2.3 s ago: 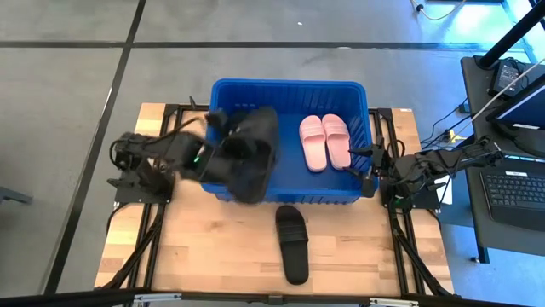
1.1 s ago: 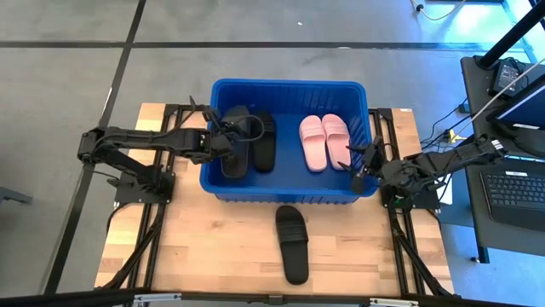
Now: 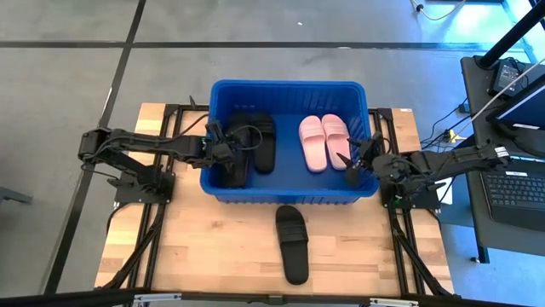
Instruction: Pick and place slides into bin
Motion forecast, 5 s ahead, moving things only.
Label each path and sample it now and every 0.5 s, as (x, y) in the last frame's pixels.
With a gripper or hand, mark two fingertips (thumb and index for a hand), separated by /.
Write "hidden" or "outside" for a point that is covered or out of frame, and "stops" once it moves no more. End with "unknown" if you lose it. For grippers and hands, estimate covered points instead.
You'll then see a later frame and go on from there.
left gripper: (233, 151)/(233, 157) (236, 152)/(236, 159) (236, 149)/(236, 161) (236, 145)/(236, 164) (237, 143)/(235, 165) (240, 141)/(235, 165) (242, 150)/(237, 174) (244, 167)/(242, 189) (243, 178)/(244, 200) (234, 172)/(233, 191) (225, 182)/(223, 202)
right gripper: (336, 153)/(347, 139) (335, 154)/(345, 140) (334, 155)/(344, 141) (334, 155)/(344, 141) (334, 155)/(344, 141) (334, 155)/(344, 141) (331, 159)/(340, 143) (328, 164)/(333, 148) (324, 169)/(327, 151) (328, 182)/(326, 161) (304, 208)/(296, 186)

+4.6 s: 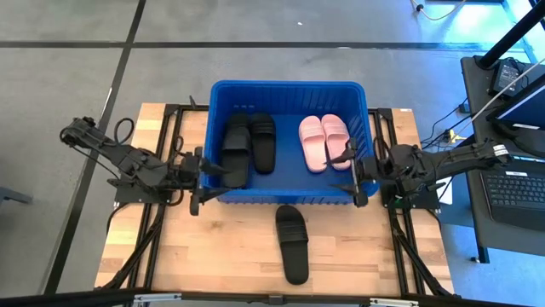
black slide sandal: (292, 244) (292, 244) (292, 244) (292, 244) (292, 244) (292, 244) (292, 244) (292, 244) (292, 244) (289, 257) (273, 265)
left gripper: (232, 171)/(231, 189) (224, 185)/(221, 205) (205, 200)/(199, 219) (202, 204)/(193, 224) stops
right gripper: (330, 185)/(325, 163) (297, 213)/(289, 192) (285, 248)/(284, 227) (286, 252)/(287, 234) (285, 250)/(289, 228) (286, 246)/(290, 227) (287, 243)/(290, 228) (288, 241)/(290, 230) (288, 239)/(290, 232) (284, 251)/(286, 245) (267, 261)/(266, 254)

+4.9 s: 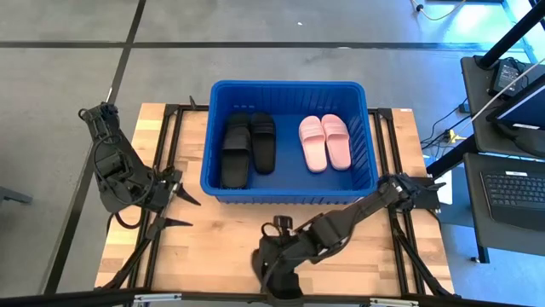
black slide sandal: (278, 274) (255, 229) (267, 153) (270, 144) (267, 154) (265, 157) stops
left gripper: (201, 205)/(193, 225) (201, 206)/(193, 225) (203, 199)/(197, 219) (203, 189)/(200, 210) (201, 186)/(200, 206) stops
right gripper: (271, 270)/(270, 263) (251, 225)/(250, 218) (266, 148)/(267, 142) (267, 142)/(268, 135) (265, 151)/(266, 145) (263, 153)/(264, 147) (262, 155)/(263, 149) (260, 156)/(261, 149) (260, 158)/(261, 147) (259, 158)/(261, 144) (259, 158)/(261, 142)

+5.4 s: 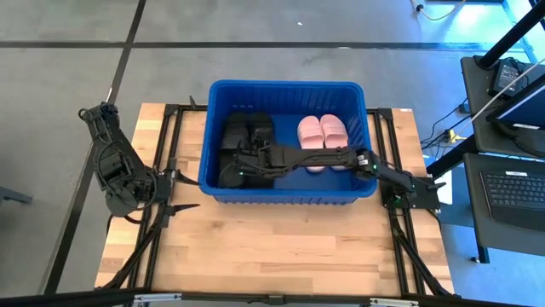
left gripper: (201, 184)/(200, 205) (203, 170)/(204, 190) (210, 171)/(212, 191) (217, 161)/(218, 180) (228, 160)/(224, 180) (235, 163)/(229, 181) (237, 165)/(231, 183) (237, 162)/(231, 179) (236, 155)/(229, 172) (227, 141)/(222, 159) (207, 117)/(207, 135)
right gripper: (259, 159)/(261, 140) (258, 150)/(261, 130) (265, 146)/(268, 125) (294, 141)/(302, 120) (330, 136)/(338, 119) (345, 134)/(354, 117) (347, 132)/(357, 117) (347, 131)/(357, 117) (347, 131)/(357, 117) (354, 127)/(365, 112) (372, 116)/(385, 101)

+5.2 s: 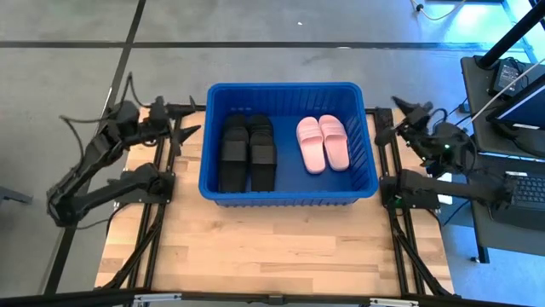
left gripper: (198, 107)/(201, 125) (192, 111)/(198, 126) (186, 115)/(195, 127) stops
right gripper: (379, 112)/(393, 96) (384, 115)/(395, 102) (389, 119)/(398, 108) (397, 120)/(404, 111) (405, 119)/(411, 113) stops

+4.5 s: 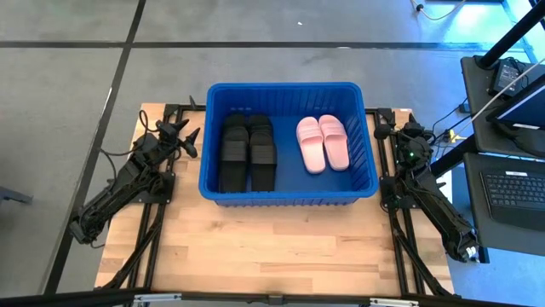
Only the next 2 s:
human hand: outside outside outside (517, 292)/(511, 285) (506, 230)/(499, 223)

